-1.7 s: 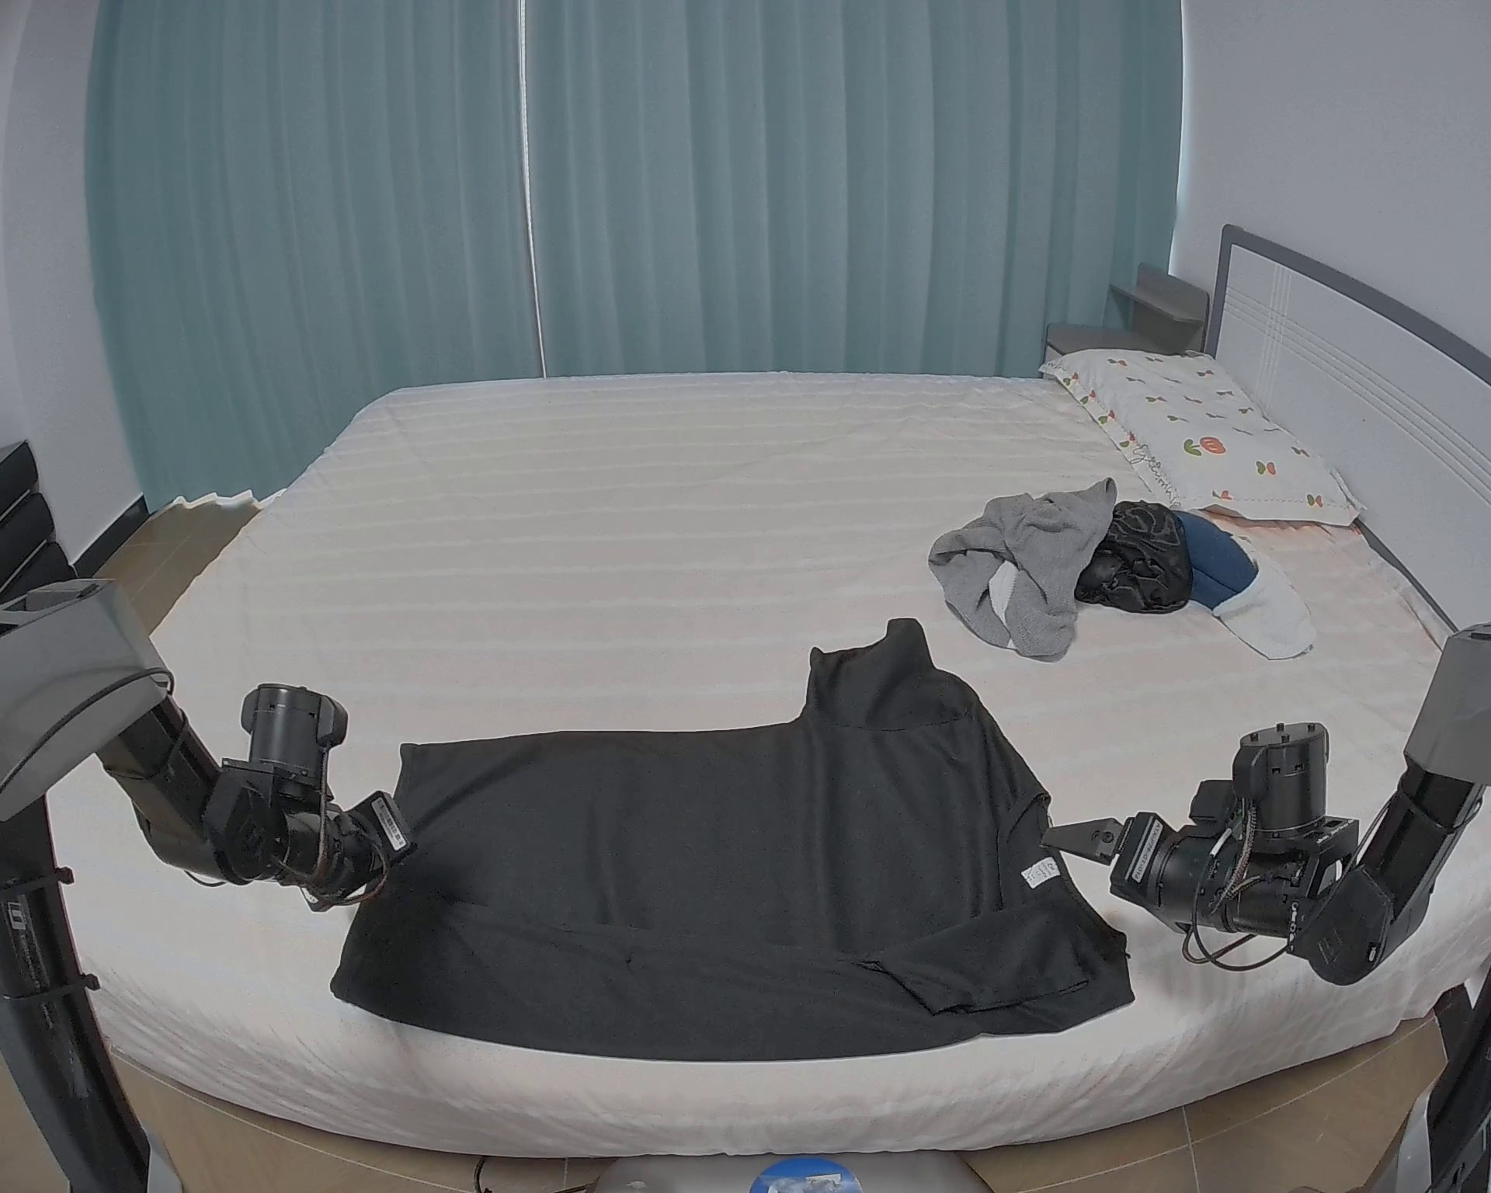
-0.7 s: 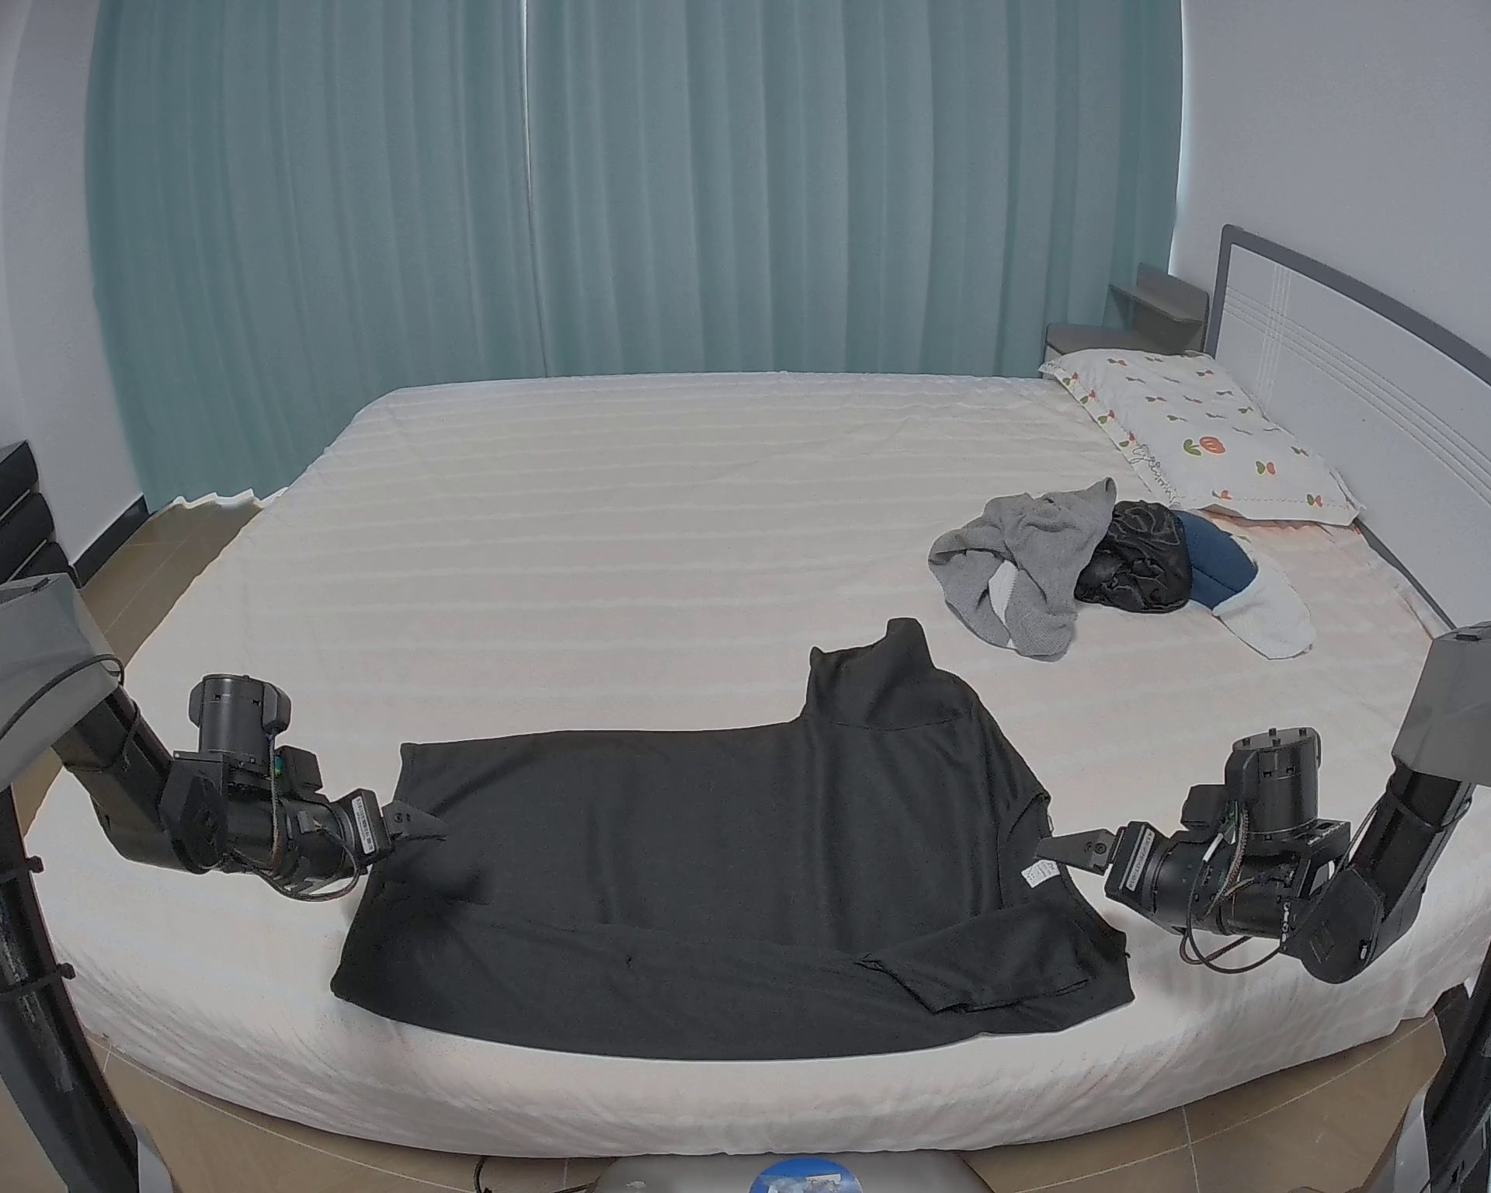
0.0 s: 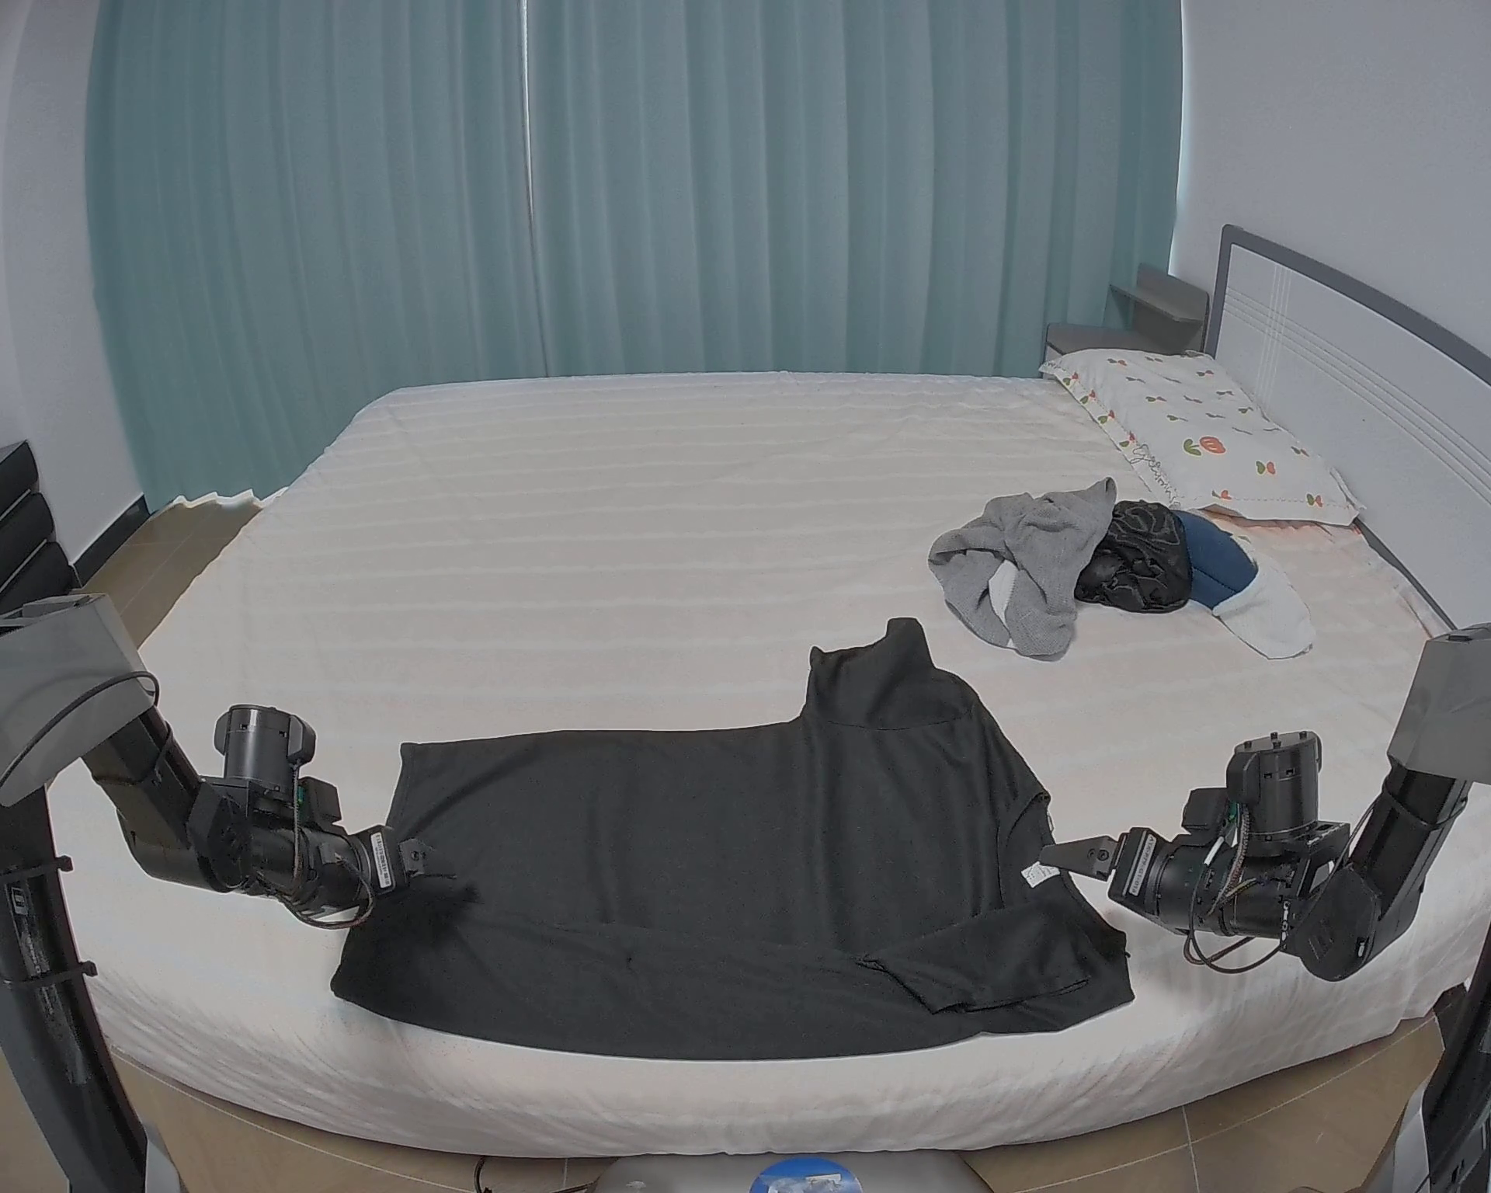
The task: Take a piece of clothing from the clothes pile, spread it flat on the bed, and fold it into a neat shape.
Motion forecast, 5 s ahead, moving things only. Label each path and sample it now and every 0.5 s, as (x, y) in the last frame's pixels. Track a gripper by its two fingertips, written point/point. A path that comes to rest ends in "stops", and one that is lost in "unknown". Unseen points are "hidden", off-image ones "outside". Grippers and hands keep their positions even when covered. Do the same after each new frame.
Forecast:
robot's left gripper: (373, 896)/(452, 872) (390, 889)/(395, 888) (367, 883)/(371, 881) (362, 881)/(367, 879) (362, 881)/(367, 879) (361, 880)/(365, 879) (352, 879)/(356, 877) (326, 884)/(331, 882) (320, 890)/(324, 888) (344, 893)/(349, 891) (334, 917)/(401, 883)
robot's right gripper: (1048, 844)/(1115, 882) (1049, 846)/(1116, 883) (1042, 850)/(1109, 884) (1023, 860)/(1089, 884) (1001, 875)/(1067, 892) (1015, 894)/(1043, 899) (1044, 886)/(1048, 887) (1071, 859)/(1075, 860) (1091, 858)/(1094, 859) (1059, 852)/(1063, 853) (1025, 853)/(1081, 871)

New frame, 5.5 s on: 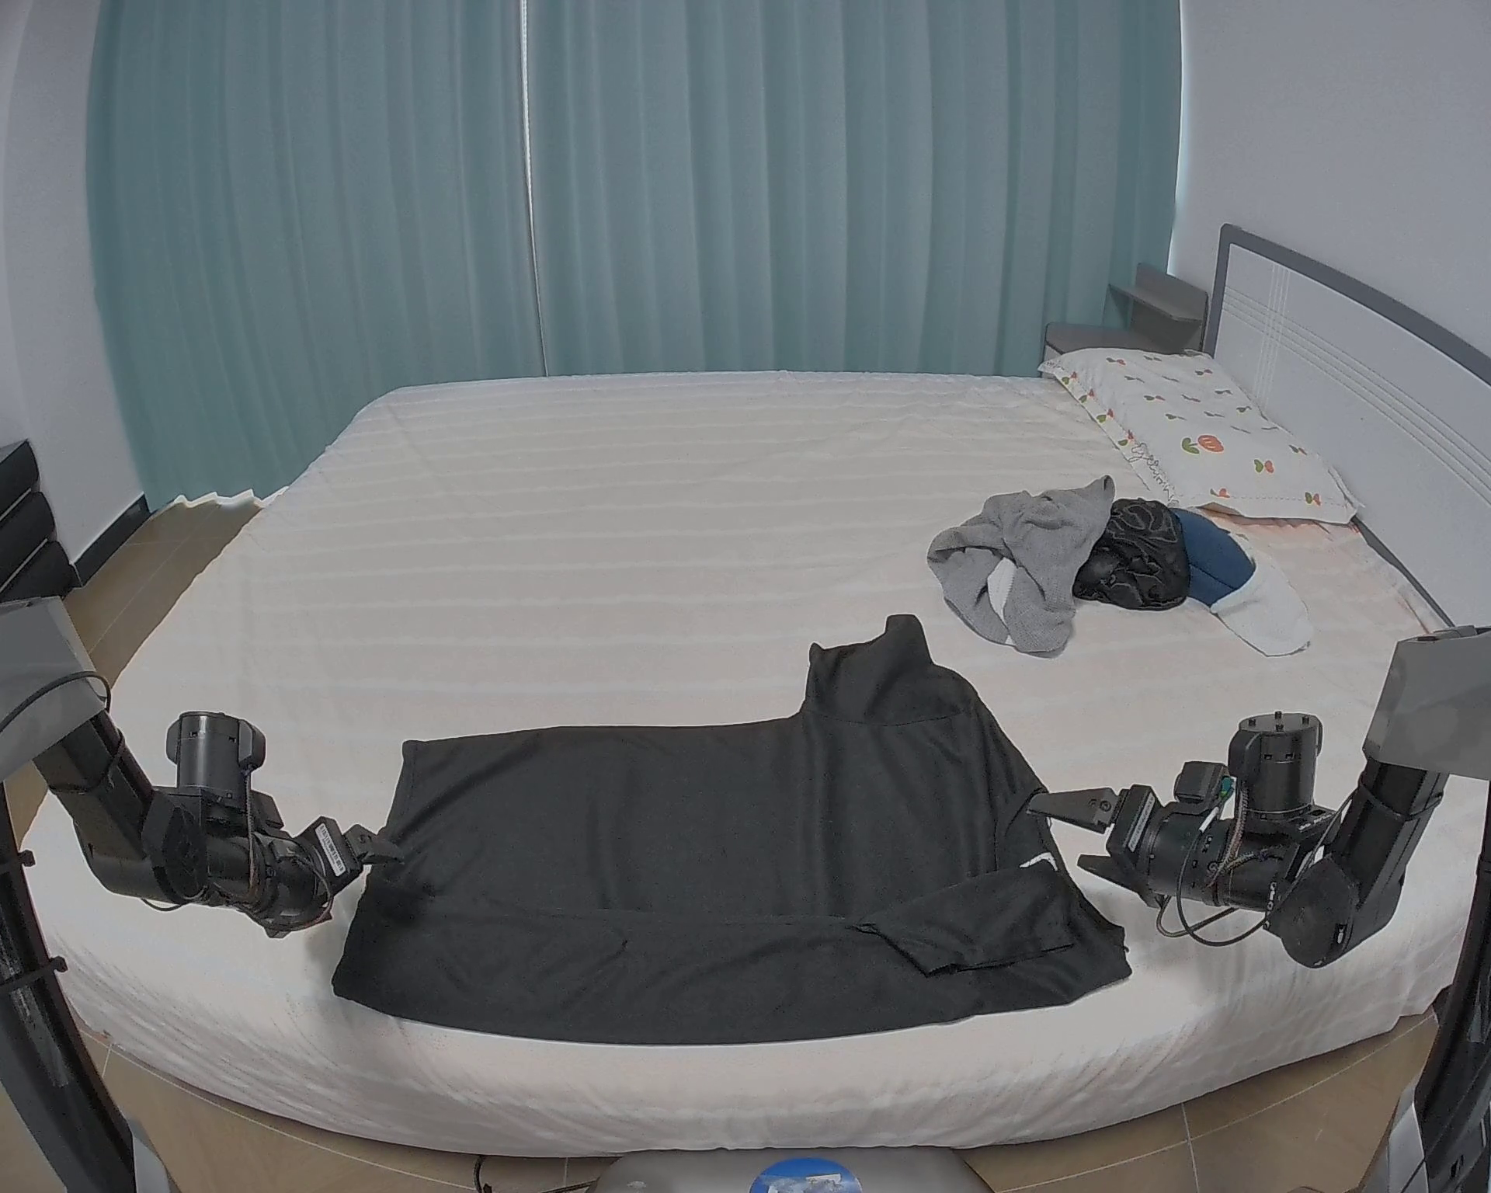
black T-shirt: (745, 862) (745, 895) (745, 897) (745, 897) (745, 897) (745, 897) (743, 895) (742, 894) (740, 889) stops
robot's left gripper: (329, 912)/(398, 857) (329, 881)/(397, 822) (369, 796)/(432, 732) (389, 779)/(449, 722) (390, 784)/(440, 735) (410, 756)/(413, 752) (401, 744)/(404, 740) (397, 743)/(400, 739) (385, 738)/(387, 734) (367, 718)/(369, 714) (362, 717)/(365, 713)
robot's right gripper: (1038, 791)/(1083, 848) (1034, 800)/(1078, 858) (1032, 802)/(1077, 860) (1022, 800)/(1069, 857) (1007, 759)/(1058, 817) (989, 687)/(1049, 740) (954, 656)/(1017, 702) (968, 695)/(978, 702) (993, 681)/(997, 683) (1010, 643)/(1013, 646) (1016, 667)/(1019, 669)

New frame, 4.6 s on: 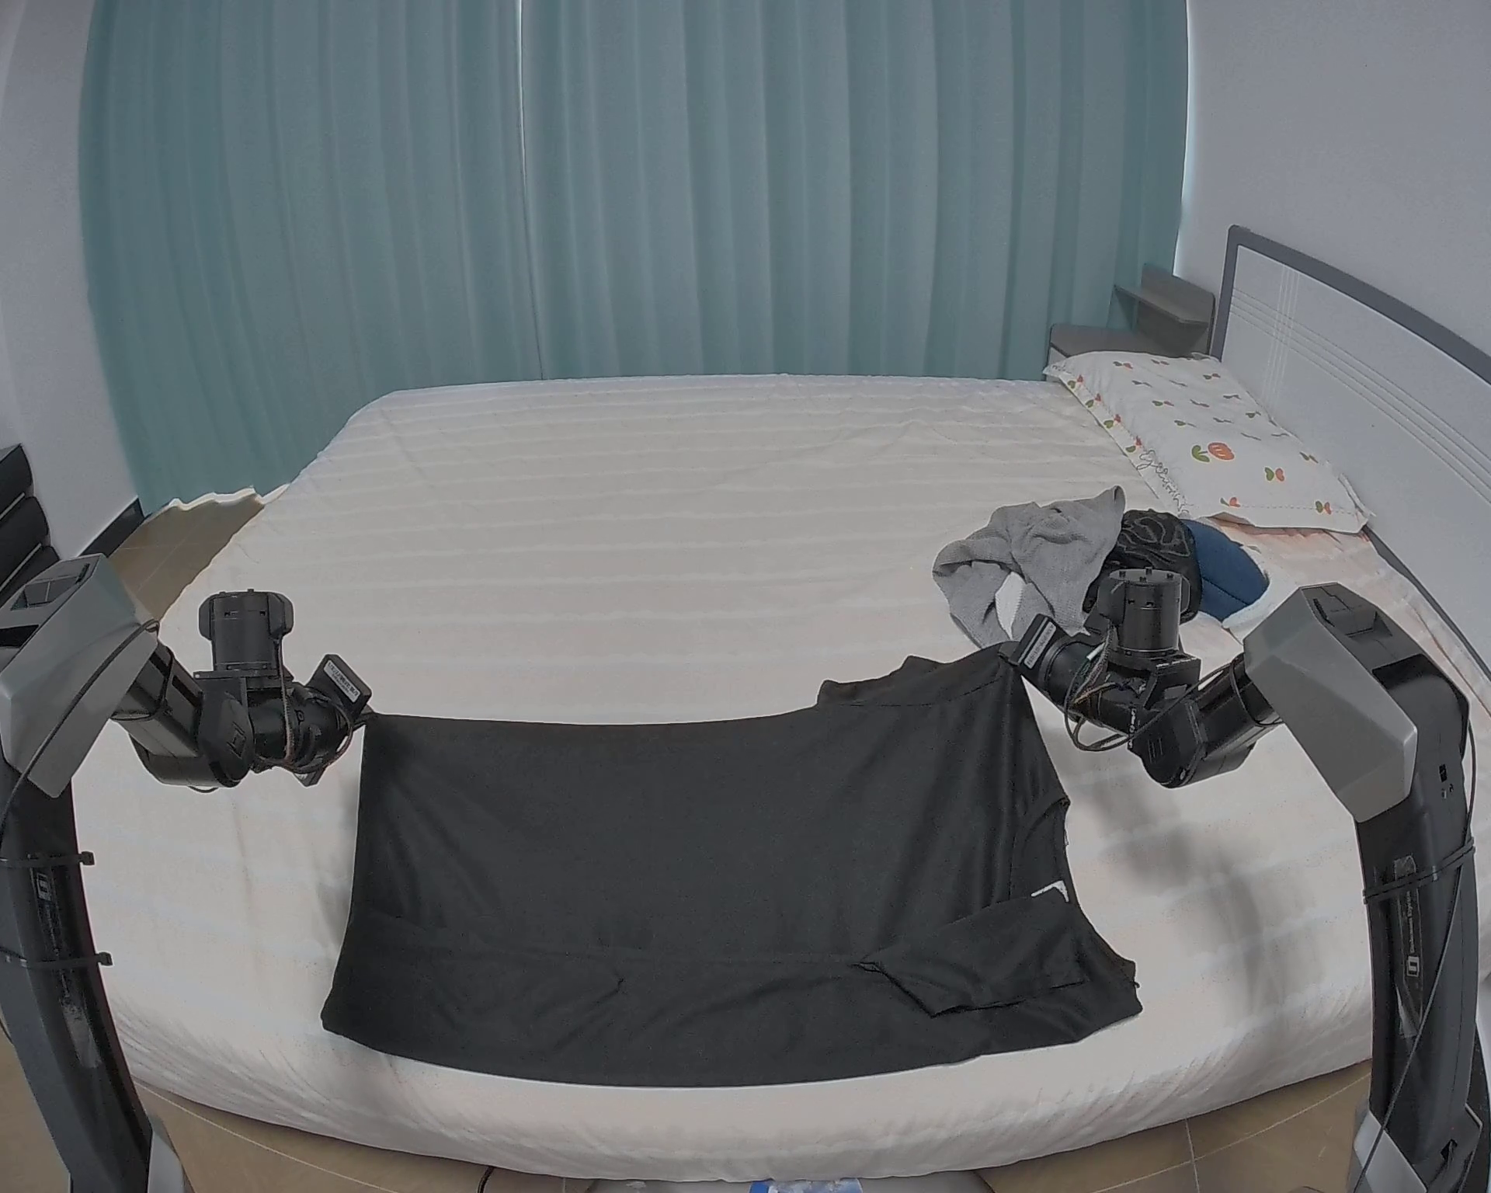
black T-shirt: (736, 878) (736, 883) (736, 884) (736, 885) (736, 894) (740, 914) (741, 929) (741, 942) (741, 949) (741, 953) (736, 922)
robot's left gripper: (365, 717)/(368, 713) (362, 717)/(365, 713) (357, 714)/(360, 710) (355, 720)/(358, 716) (351, 736)/(354, 732) (355, 779)/(359, 776) (349, 814)/(353, 811) (347, 850)/(351, 847) (346, 900)/(351, 898) (335, 900)/(339, 897) (320, 813)/(323, 809)
robot's right gripper: (1012, 644)/(1015, 647) (1014, 674)/(1017, 677) (1022, 651)/(1025, 654) (1024, 672)/(1027, 674) (1036, 698)/(1039, 700) (1038, 751)/(1041, 753) (1064, 787)/(1067, 788) (1073, 828)/(1077, 829) (1075, 870)/(1079, 871) (1075, 880)/(1079, 881) (1091, 764)/(1095, 766)

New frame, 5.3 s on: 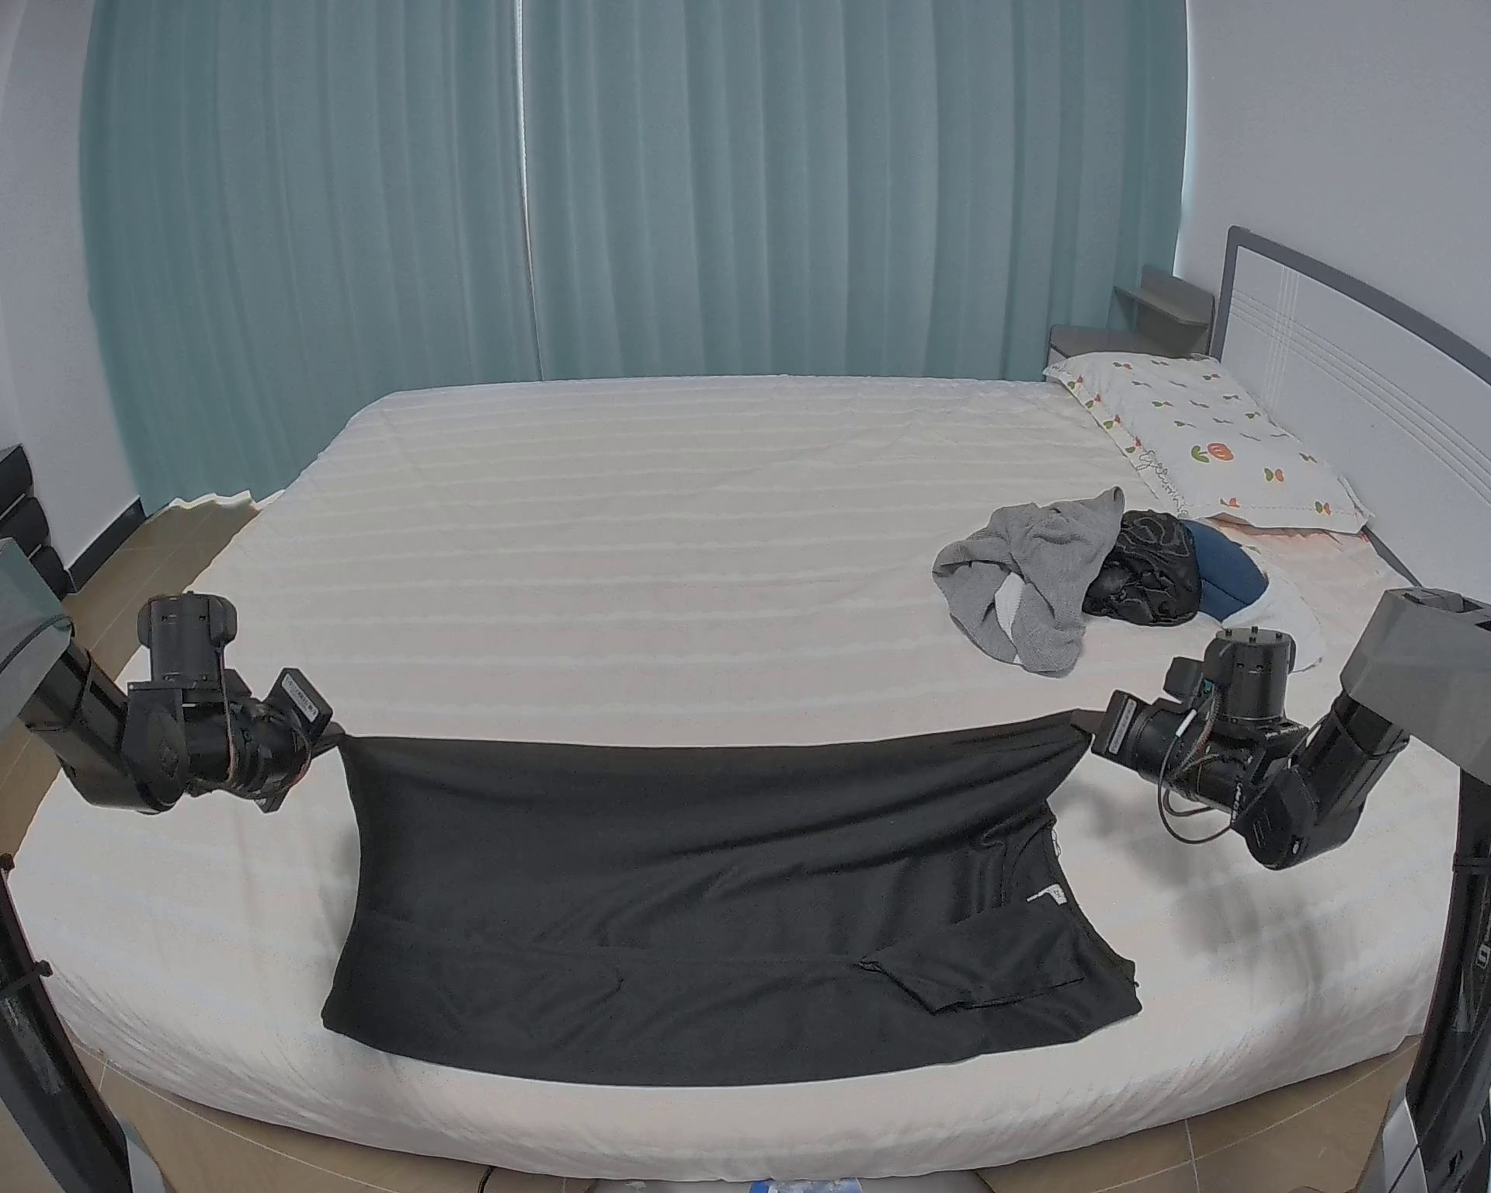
black T-shirt: (731, 899) (729, 874) (729, 874) (731, 884) (735, 904) (738, 927) (741, 946) stops
robot's left gripper: (342, 727)/(345, 723) (357, 669)/(359, 664) (341, 685)/(343, 680) (346, 702)/(348, 697) (345, 770)/(348, 766) (340, 883)/(344, 880) (331, 921)/(368, 895) (312, 886)/(376, 825) (367, 852)/(426, 787) (389, 825)/(392, 821) (371, 823)/(373, 819)
robot's right gripper: (1082, 694)/(1085, 696) (1060, 664)/(1064, 666) (1053, 662)/(1056, 663) (1057, 677)/(1061, 678) (1065, 749)/(1068, 750) (1081, 867)/(1085, 867) (1056, 885)/(1107, 891) (1049, 803)/(1109, 842) (1048, 778)/(1098, 837) (1042, 778)/(1091, 835) (1048, 791)/(1065, 810)

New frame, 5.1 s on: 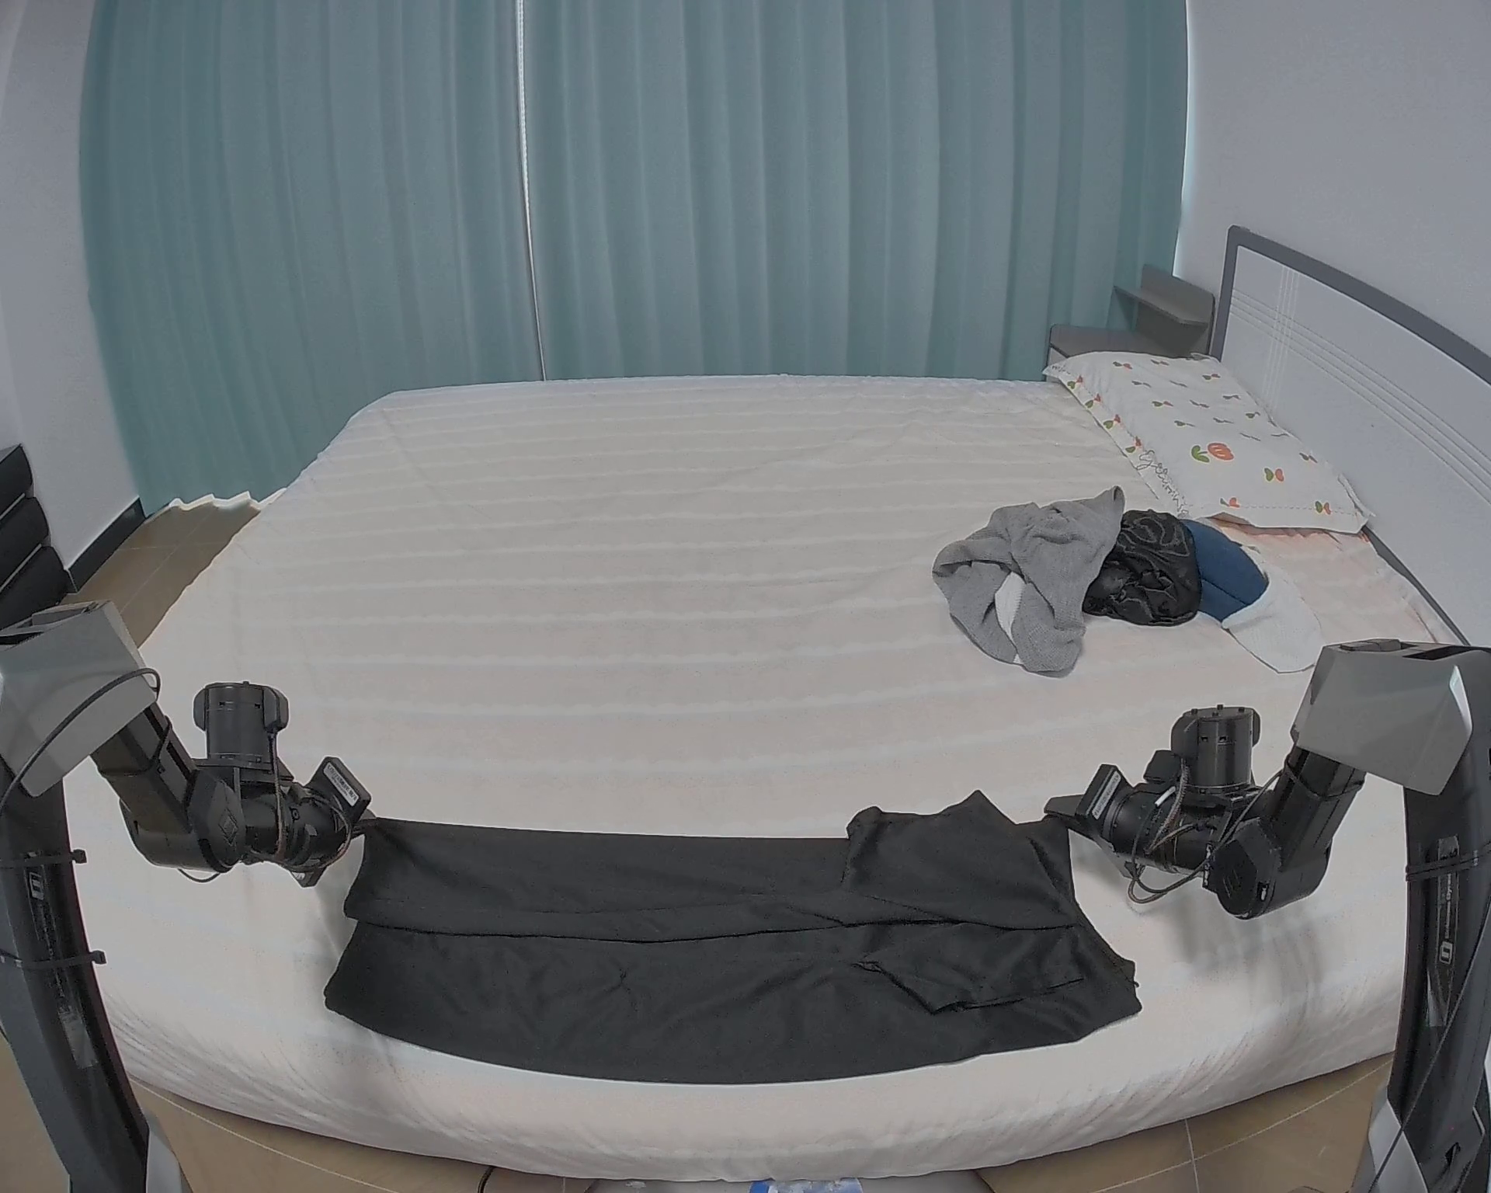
robot's left gripper: (371, 824)/(373, 820) (371, 824)/(374, 820) (355, 857)/(397, 797) (355, 871)/(402, 798) (352, 871)/(399, 797) (352, 871)/(398, 797) (350, 876)/(396, 802) (336, 898)/(385, 823) (339, 922)/(400, 858) (379, 878)/(382, 874) (371, 851)/(374, 847)
robot's right gripper: (1052, 798)/(1057, 803) (1059, 768)/(1061, 771) (1046, 740)/(1087, 796) (997, 792)/(1061, 824) (988, 837)/(1035, 854) (1027, 844)/(1030, 845) (1051, 859)/(1055, 860) (1032, 837)/(1092, 872) (1053, 830)/(1110, 887) (1028, 864)/(1090, 929) (1012, 836)/(1071, 906)

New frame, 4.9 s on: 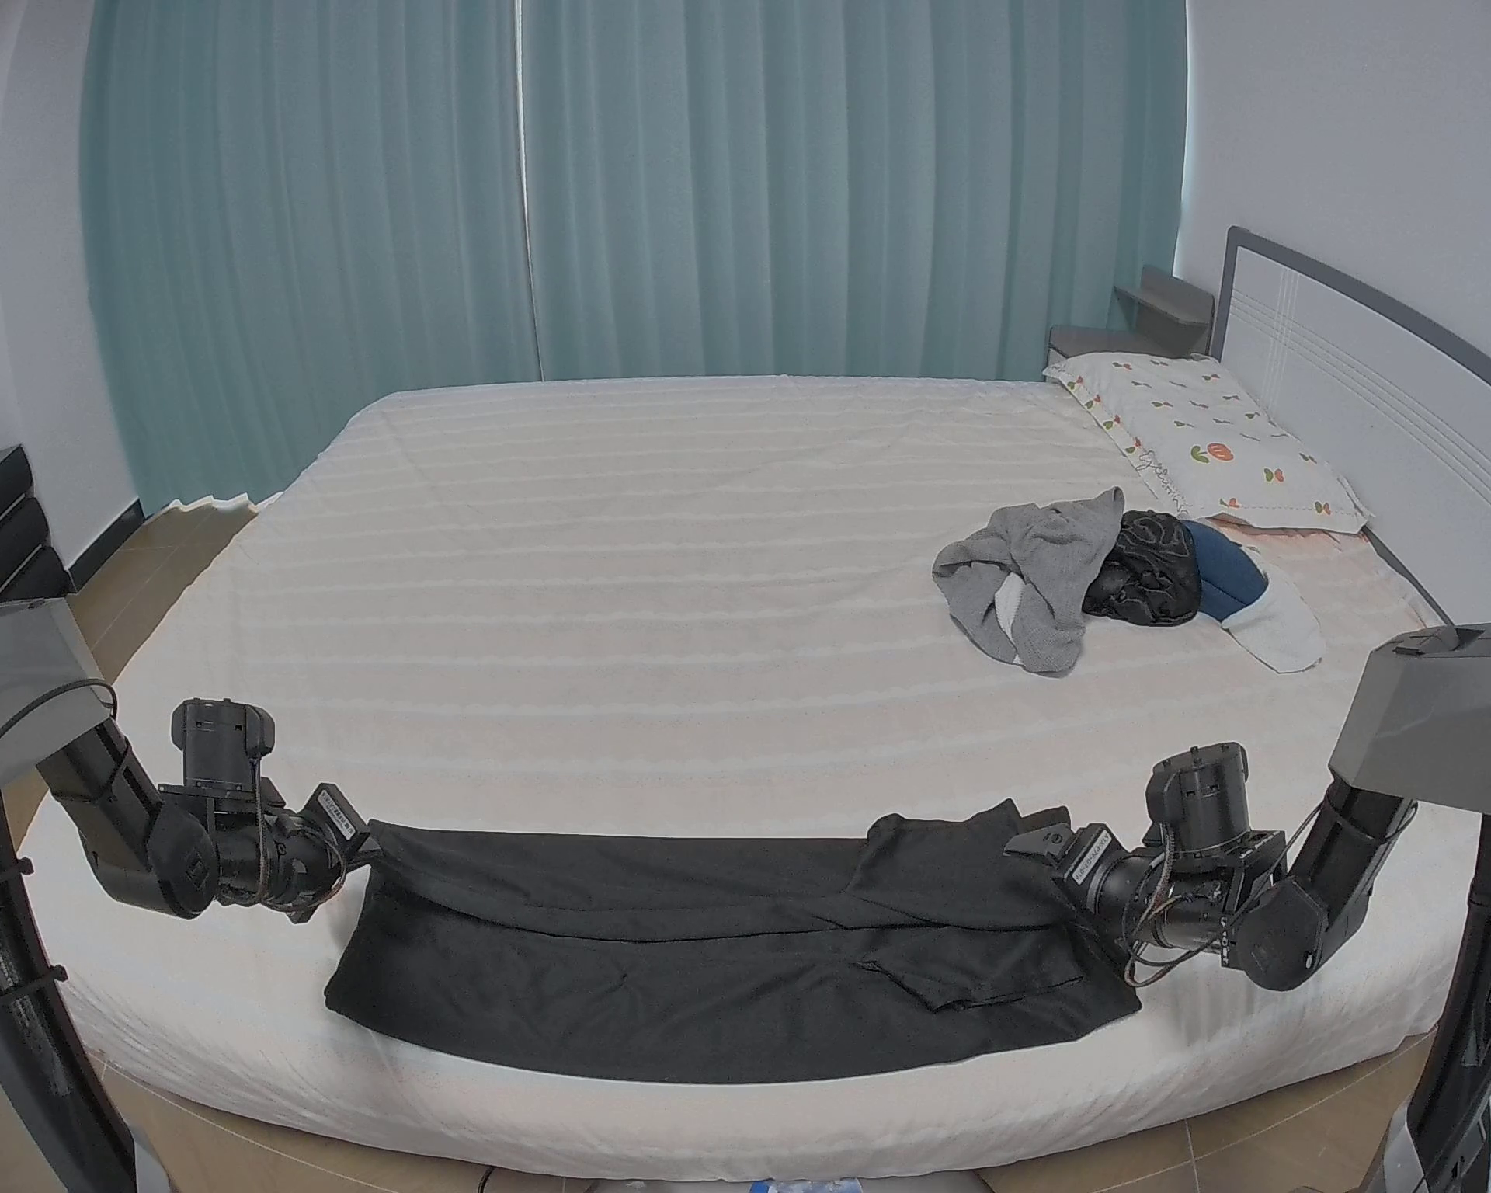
robot's left gripper: (372, 853)/(375, 849) (371, 848)/(373, 844) (360, 777)/(363, 773) (354, 787)/(357, 783) (362, 873)/(365, 870) (349, 910)/(392, 875) (335, 854)/(398, 794) (388, 830)/(392, 827) (368, 804)/(371, 800) (354, 851)/(409, 788) (381, 828)/(385, 825)
robot's right gripper: (1014, 835)/(1074, 907) (1039, 876)/(1042, 880) (1052, 758)/(1055, 762) (1068, 774)/(1071, 777) (1062, 861)/(1066, 864) (1040, 860)/(1086, 891) (1051, 772)/(1106, 839) (1066, 749)/(1107, 825) (1062, 764)/(1102, 841) (1058, 773)/(1097, 850) (1059, 776)/(1098, 853)

